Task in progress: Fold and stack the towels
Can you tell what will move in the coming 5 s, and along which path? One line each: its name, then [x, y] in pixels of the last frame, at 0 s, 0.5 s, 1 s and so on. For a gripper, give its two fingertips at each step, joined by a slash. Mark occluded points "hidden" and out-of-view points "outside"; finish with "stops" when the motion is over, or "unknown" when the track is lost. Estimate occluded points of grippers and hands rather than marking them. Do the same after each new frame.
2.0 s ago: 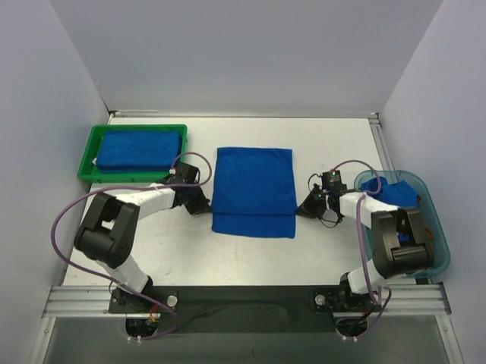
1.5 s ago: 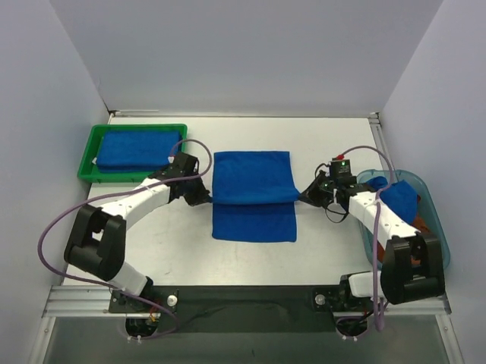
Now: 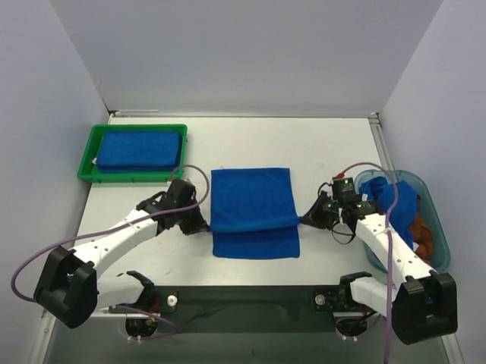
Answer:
blue towel: [254, 215] [254, 218] [256, 222] [257, 224] [257, 224] [257, 224] [257, 224] [257, 224] [256, 222] [255, 208] [254, 199]
robot's left gripper: [208, 228]/[208, 228] [206, 242]/[206, 242] [198, 263]/[211, 257] [198, 253]/[212, 247] [213, 254]/[222, 252] [198, 257]/[215, 252] [202, 261]/[220, 257] [203, 265]/[220, 262] [217, 209]/[228, 207] [218, 185]/[230, 182] [206, 195]/[224, 190]
robot's right gripper: [301, 220]/[301, 220] [305, 237]/[305, 237] [304, 257]/[308, 260] [302, 242]/[307, 245] [297, 254]/[301, 257] [300, 249]/[306, 252] [305, 247]/[312, 251] [306, 253]/[312, 257] [288, 212]/[292, 214] [280, 188]/[284, 190] [284, 183]/[292, 187]

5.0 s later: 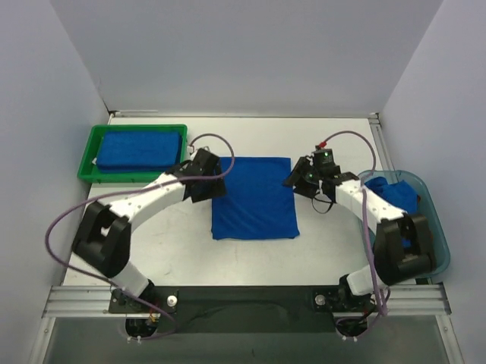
blue towel: [254, 199] [254, 199] [254, 199] [254, 199] [253, 200] [252, 202] [252, 202] [252, 202] [252, 199] [252, 188] [251, 177]
robot's left gripper: [206, 198]/[224, 193] [201, 238]/[214, 234] [213, 234]/[223, 231] [214, 238]/[227, 235] [217, 238]/[221, 237] [215, 240]/[216, 240] [216, 239]/[217, 239] [217, 236]/[218, 236] [210, 206]/[211, 205] [207, 119]/[208, 119] [208, 98]/[209, 98]
robot's right gripper: [285, 185]/[293, 189] [297, 226]/[305, 231] [298, 229]/[306, 234] [298, 228]/[306, 233] [298, 228]/[306, 233] [299, 229]/[305, 233] [293, 232]/[297, 235] [296, 236]/[296, 236] [293, 209]/[293, 209] [295, 125]/[295, 125] [295, 108]/[295, 108]

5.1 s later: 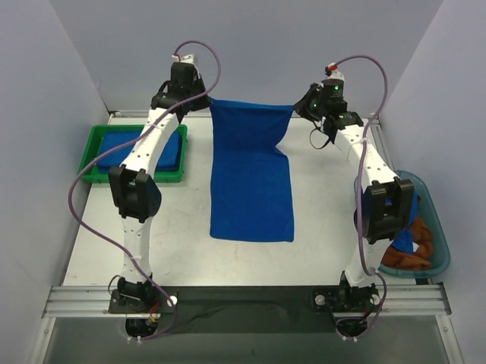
blue towel: [251, 174] [252, 181] [252, 188] [252, 195] [252, 202] [252, 205] [253, 208] [254, 215] [254, 217] [254, 221] [254, 225]
robot's left gripper: [208, 100]/[209, 99] [209, 103]/[210, 103] [205, 117]/[206, 116] [205, 161]/[205, 161] [206, 214]/[207, 213] [207, 229]/[208, 229] [210, 218]/[211, 218] [210, 245]/[211, 245] [210, 246]/[211, 246] [215, 223]/[216, 222] [209, 258]/[210, 258]
robot's right gripper: [297, 105]/[297, 105] [300, 95]/[300, 95] [297, 127]/[297, 127] [300, 158]/[300, 158] [296, 217]/[296, 217] [296, 226]/[296, 226] [300, 212]/[300, 212] [300, 243]/[300, 243] [298, 240]/[298, 240] [302, 213]/[302, 213] [305, 254]/[305, 254]

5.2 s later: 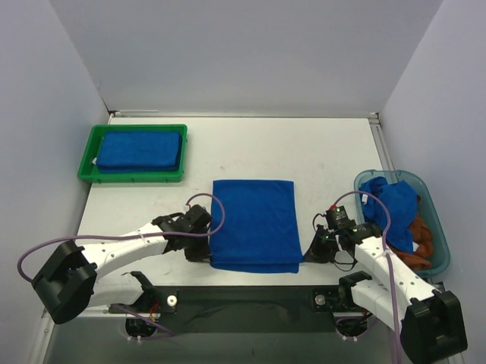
blue towel: [254, 227] [254, 227] [256, 230] [257, 237] [257, 237] [257, 237] [257, 237] [257, 237] [257, 237] [258, 239] [258, 241]
robot's left gripper: [209, 260]/[210, 260] [211, 253]/[212, 252] [206, 255]/[207, 255] [205, 267]/[208, 267] [196, 262]/[215, 260] [222, 229]/[237, 228] [237, 240]/[251, 243] [276, 259]/[284, 270] [279, 272]/[283, 279] [275, 279]/[279, 287] [276, 249]/[287, 261]
robot's right gripper: [304, 258]/[304, 258] [304, 243]/[304, 243] [304, 260]/[304, 260] [301, 279]/[301, 280] [294, 263]/[305, 266] [294, 207]/[300, 209] [296, 194]/[301, 195] [292, 196]/[297, 198] [292, 196]/[296, 197] [296, 188]/[300, 190] [301, 177]/[305, 179]

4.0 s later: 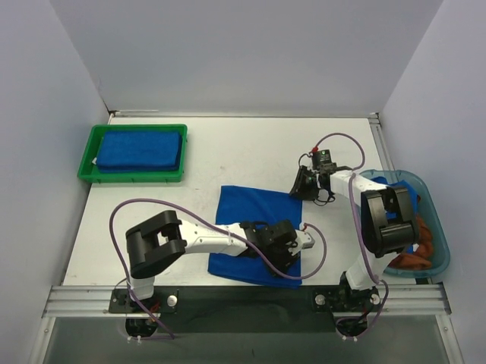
robot's left gripper: [280, 269]/[284, 276] [275, 280]/[278, 286] [278, 257]/[288, 269] [229, 245]/[241, 249] [216, 257]/[229, 258] [229, 212]/[243, 212] [224, 208]/[234, 206] [215, 203]/[233, 201] [211, 173]/[230, 180] [209, 176]/[225, 183] [208, 177]/[224, 184]
robot's right gripper: [291, 196]/[296, 198] [296, 188]/[300, 190] [300, 176]/[305, 178] [293, 202]/[297, 204] [291, 195]/[295, 197] [289, 184]/[294, 186] [292, 206]/[297, 208] [294, 204]/[299, 205] [299, 180]/[307, 178] [294, 182]/[300, 179] [292, 187]/[295, 184]

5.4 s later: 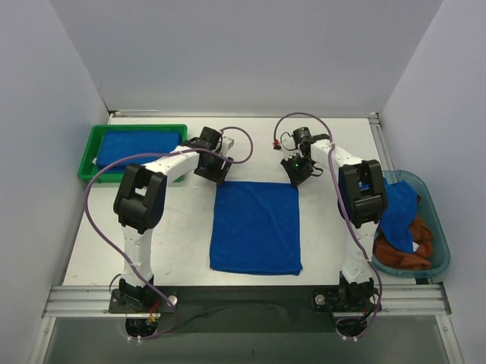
blue towel: [256, 229] [256, 229] [256, 229] [256, 229] [254, 209] [252, 173] [254, 160] [256, 177] [258, 198] [255, 185] [253, 191]
robot's left gripper: [207, 177]/[223, 183] [211, 178]/[223, 182] [212, 179]/[220, 182] [217, 181]/[218, 182] [213, 179]/[215, 179] [205, 137]/[207, 138] [199, 125]/[201, 125] [200, 145]/[201, 146] [214, 155]/[215, 155] [215, 140]/[216, 140] [210, 153]/[211, 153]
robot's right gripper: [294, 186]/[294, 186] [294, 186]/[294, 186] [294, 186]/[294, 186] [294, 186]/[295, 186] [295, 182]/[296, 182] [303, 141]/[303, 141] [316, 134]/[317, 133] [323, 145]/[323, 145] [302, 164]/[303, 164] [301, 148]/[301, 148] [299, 161]/[299, 161]

